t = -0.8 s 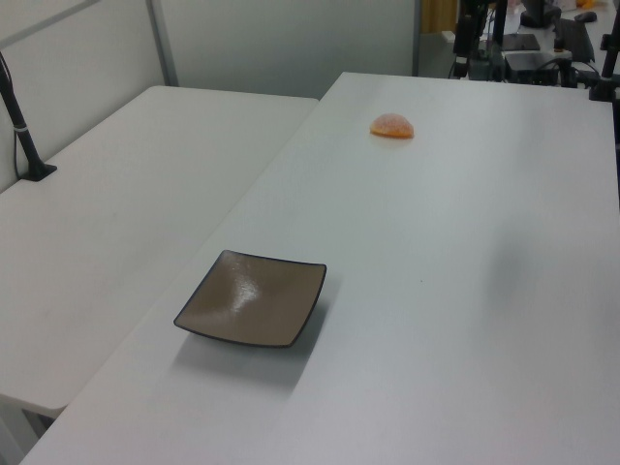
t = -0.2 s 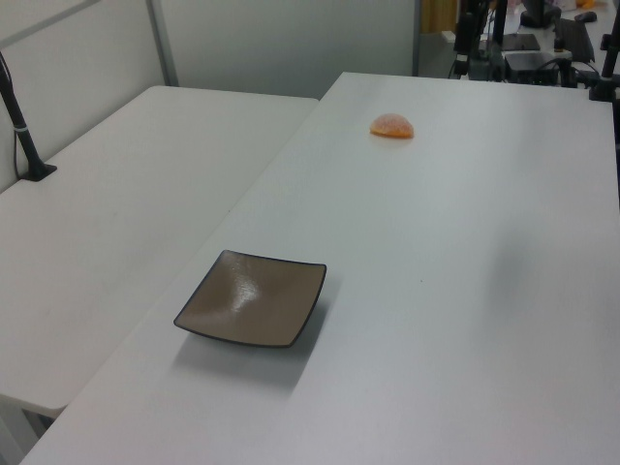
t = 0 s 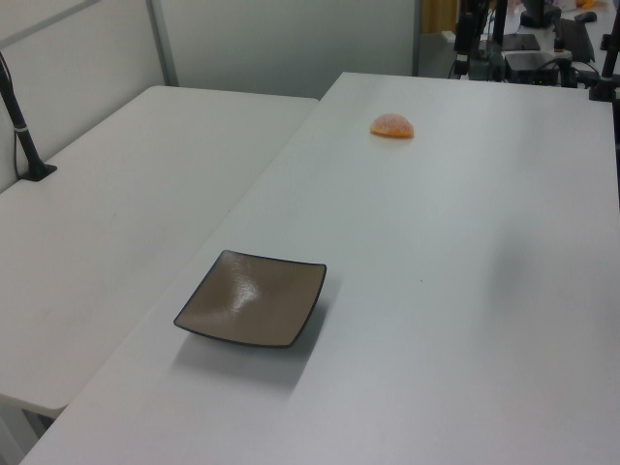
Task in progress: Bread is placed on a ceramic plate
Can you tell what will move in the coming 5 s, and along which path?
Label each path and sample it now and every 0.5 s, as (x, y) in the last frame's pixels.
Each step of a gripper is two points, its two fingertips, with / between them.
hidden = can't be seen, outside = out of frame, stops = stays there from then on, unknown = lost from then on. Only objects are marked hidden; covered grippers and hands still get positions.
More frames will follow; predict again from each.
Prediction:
orange bread: (392, 126) (392, 126) (392, 126) (392, 126) (392, 126) (392, 126) (392, 126) (392, 126) (392, 126) (388, 120) (379, 88)
gripper: (471, 57)/(461, 74) (470, 57)/(463, 75) (473, 50)/(476, 67) (449, 53)/(445, 71) (423, 61)/(413, 80) (407, 80)/(394, 98) (403, 100)/(390, 119) (402, 110)/(388, 129) (402, 118)/(390, 135) (397, 123)/(391, 133) (389, 86)/(381, 95)

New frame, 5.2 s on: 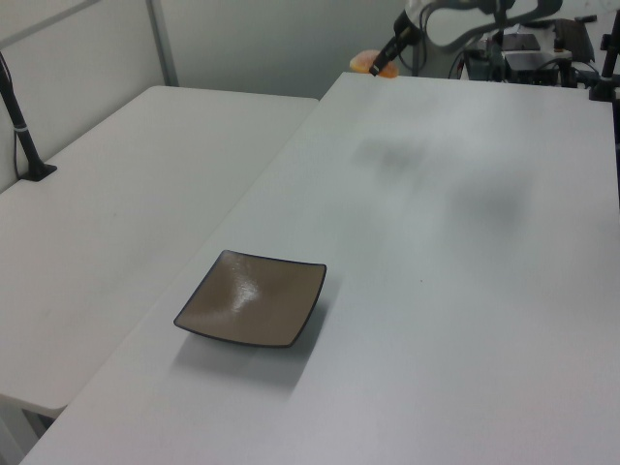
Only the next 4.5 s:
orange bread: (373, 64) (374, 56) (358, 83) (326, 144) (295, 212) (277, 259) (270, 286) (269, 293) stops
gripper: (383, 65)/(374, 74) (383, 59)/(374, 65) (370, 87)/(359, 92) (344, 144)/(332, 154) (295, 210)/(284, 223) (279, 272)/(271, 289) (279, 281)/(268, 304) (276, 251)/(258, 283) (325, 138)/(298, 165) (441, 66)/(405, 79)

